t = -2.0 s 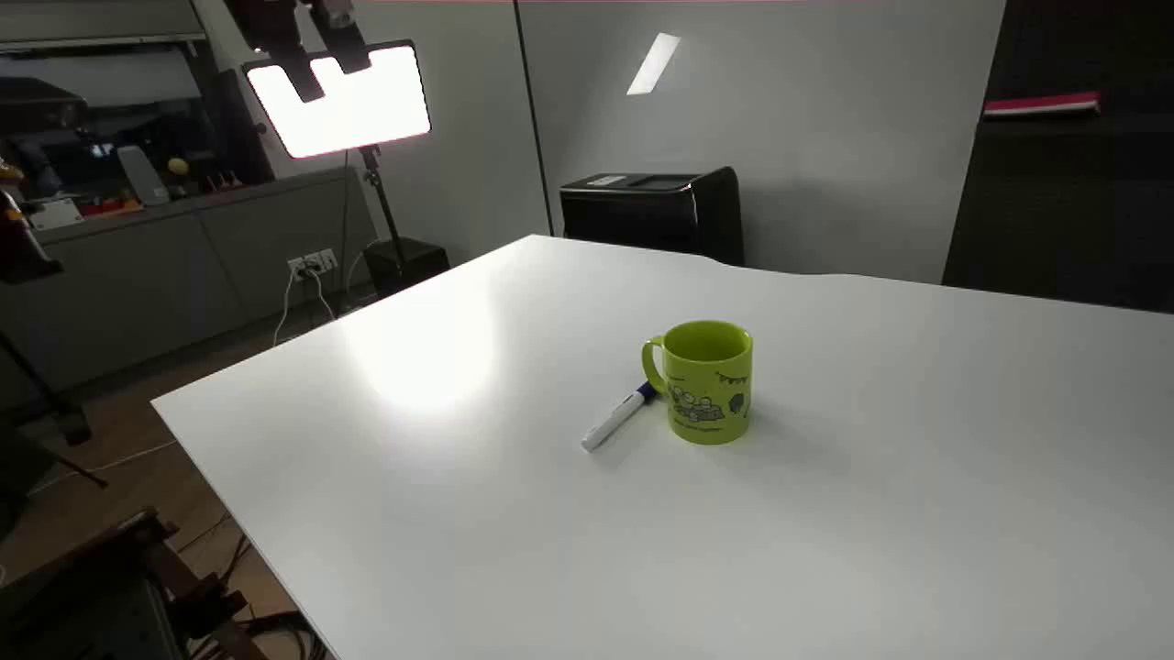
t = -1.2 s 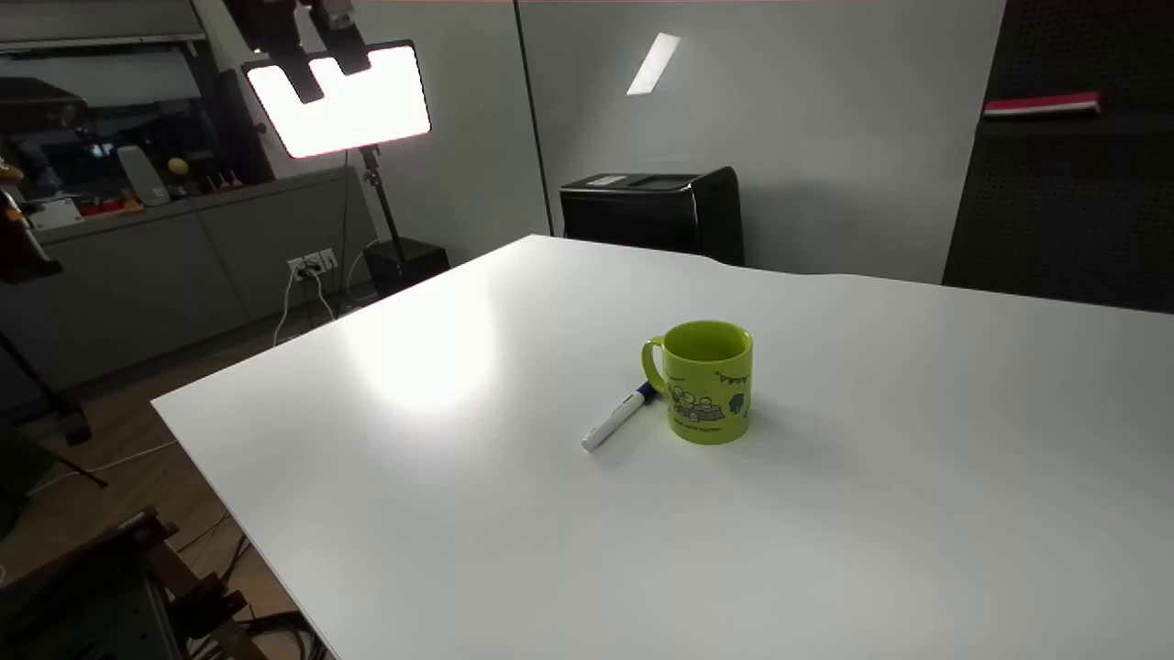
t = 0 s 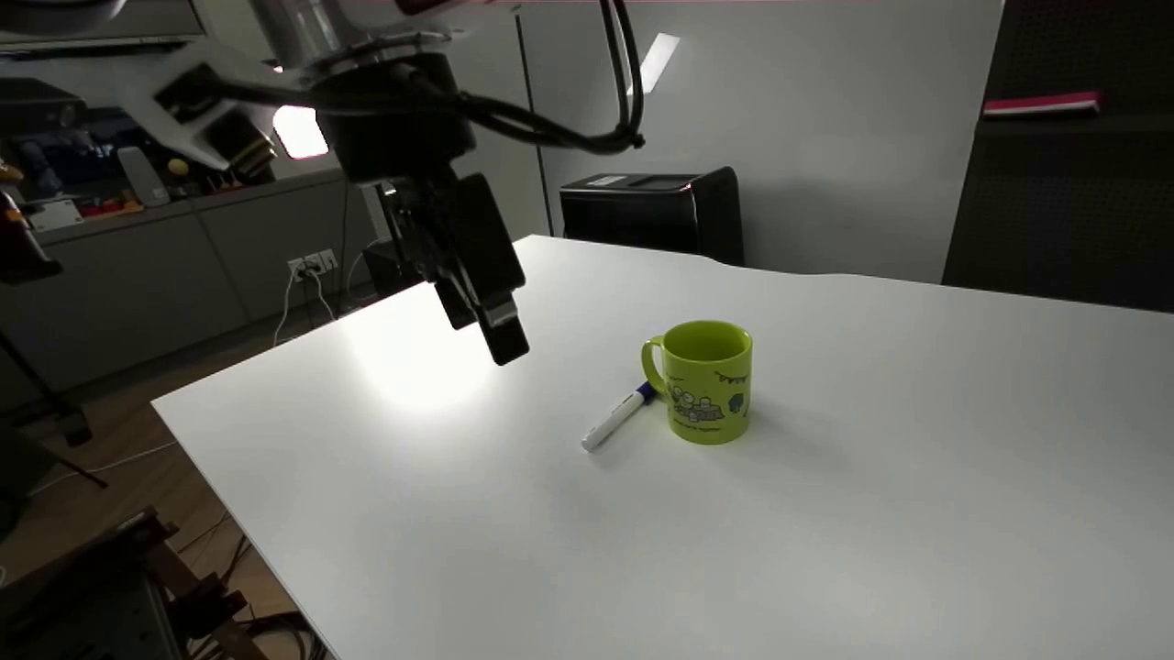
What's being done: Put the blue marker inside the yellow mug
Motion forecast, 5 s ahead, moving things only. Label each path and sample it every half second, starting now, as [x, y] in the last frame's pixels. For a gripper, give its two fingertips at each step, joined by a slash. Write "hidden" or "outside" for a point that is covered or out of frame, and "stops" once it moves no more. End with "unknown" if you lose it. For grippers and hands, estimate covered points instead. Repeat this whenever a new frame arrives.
white marker with blue cap: [620, 416] [620, 416] [620, 416] [620, 416] [620, 416] [624, 418] [636, 422] [658, 431] [679, 424] [686, 402] [667, 381]
yellow-green printed mug: [703, 381] [703, 381] [703, 381] [703, 381] [703, 381] [703, 381] [703, 381] [759, 403] [784, 414] stops
black robot gripper: [462, 325]/[512, 358] [466, 330]/[515, 363] [455, 376]/[508, 417] [486, 412]/[546, 450] [541, 406]/[601, 439] [575, 415]/[628, 443] [606, 426]/[635, 442] [637, 442]/[649, 450] [657, 433]/[670, 443] [664, 411]/[676, 420] [644, 389]/[657, 398]

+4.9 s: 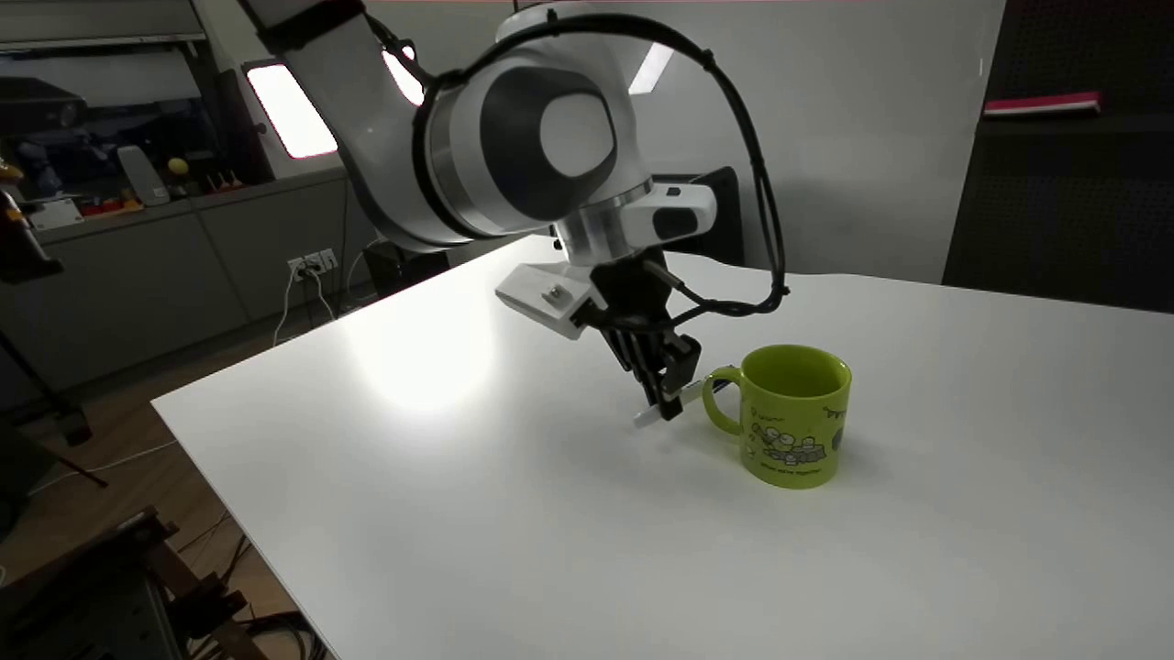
white marker with blue cap: [681, 400] [632, 331] [594, 262] [589, 294] [630, 312] [694, 322] [720, 328] [736, 332] [718, 362] [730, 366] [762, 354]
black robot gripper: [658, 407]/[671, 416] [606, 340]/[617, 349] [567, 269]/[580, 277] [556, 297]/[567, 306] [592, 313]/[604, 323] [652, 324]/[665, 335] [681, 330]/[693, 341] [701, 335]/[714, 346] [683, 366]/[694, 379] [695, 370]/[706, 382] [723, 359]/[736, 370]

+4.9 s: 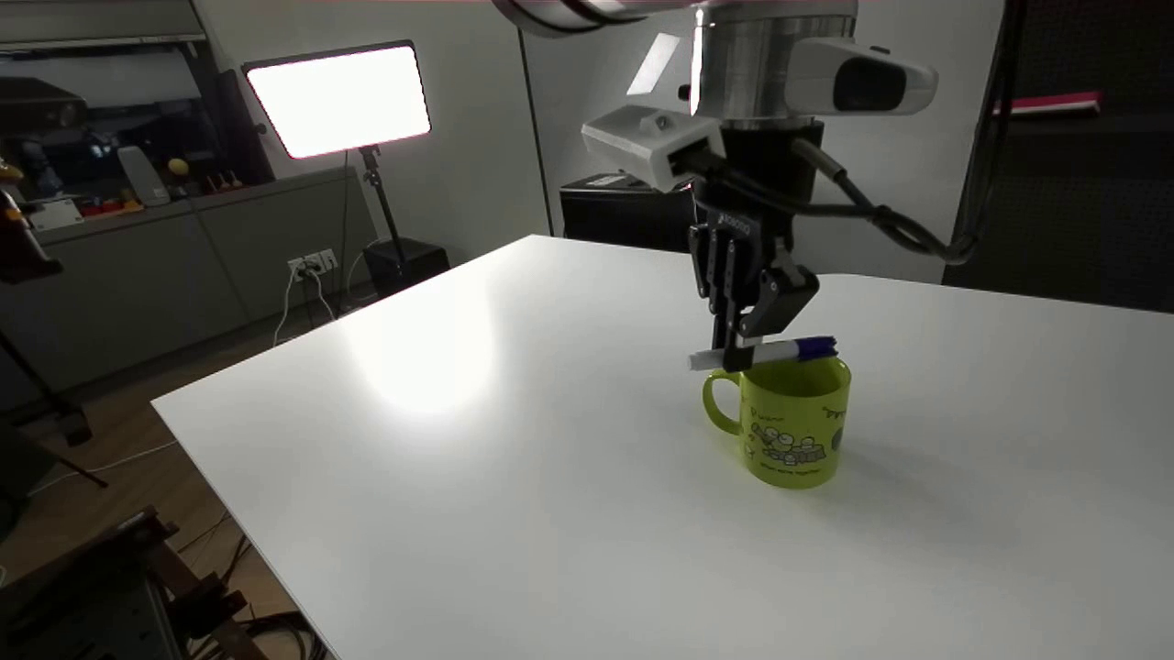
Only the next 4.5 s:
white marker with blue cap: [763, 354] [754, 352] [740, 347] [744, 329] [735, 367] [740, 374] [748, 378] [761, 384] [773, 391] [780, 394]
black robot gripper: [725, 359]/[737, 370] [716, 355]/[728, 366] [704, 347]/[714, 358] [708, 326]/[717, 337] [702, 363]/[708, 374] [707, 370]/[713, 381] [711, 365]/[723, 380] [708, 338]/[736, 370] [706, 311]/[749, 359] [704, 297]/[756, 354]

